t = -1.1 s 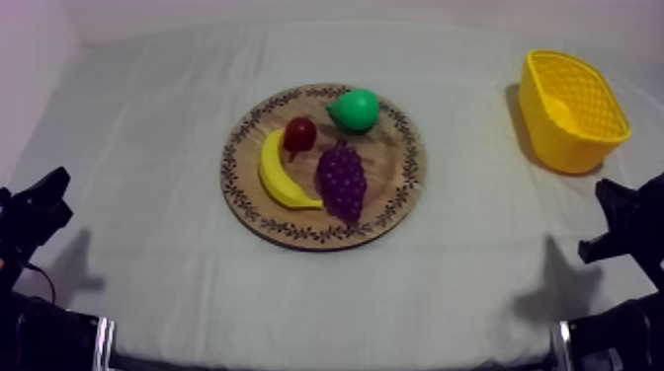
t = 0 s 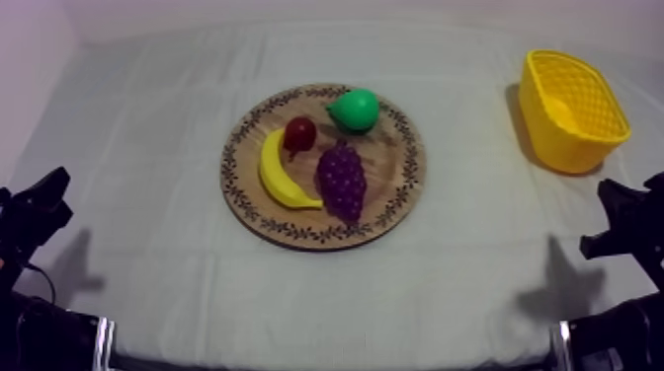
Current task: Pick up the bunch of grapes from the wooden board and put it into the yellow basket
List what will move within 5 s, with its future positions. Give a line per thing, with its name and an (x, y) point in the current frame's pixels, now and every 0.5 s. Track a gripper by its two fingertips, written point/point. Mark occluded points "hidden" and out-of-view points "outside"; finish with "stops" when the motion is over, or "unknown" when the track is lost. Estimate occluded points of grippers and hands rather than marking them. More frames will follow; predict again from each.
purple bunch of grapes: (341, 181) (341, 181) (341, 181) (341, 181) (341, 181) (341, 181) (341, 181) (341, 181) (341, 181) (341, 181) (378, 139)
robot's right gripper: (609, 190)/(609, 190) (615, 166)/(615, 165) (594, 82)/(594, 81) (521, 12)/(521, 12) outside (365, 0)/(366, 0) (338, 71)/(338, 71) (300, 75)/(374, 56) (310, 121)/(386, 96) (315, 173)/(379, 146) (312, 183)/(367, 157)

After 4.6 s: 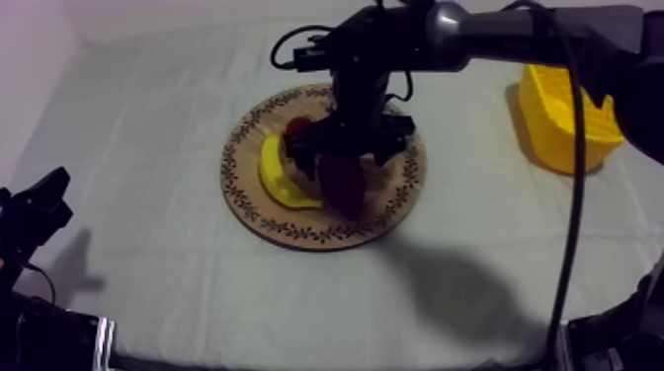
purple bunch of grapes: (341, 181) (387, 128) (433, 75) (501, 19) (598, 20) (593, 70) (581, 92) (572, 104) (564, 117) stops
robot's right gripper: (313, 177)/(376, 150) (319, 180)/(362, 159) (344, 130)/(387, 113) outside outside (573, 64)/(606, 63) (558, 78)/(603, 76) (588, 48)/(628, 49) (618, 48)/(651, 48) (618, 113)/(637, 110) (613, 162)/(616, 162)

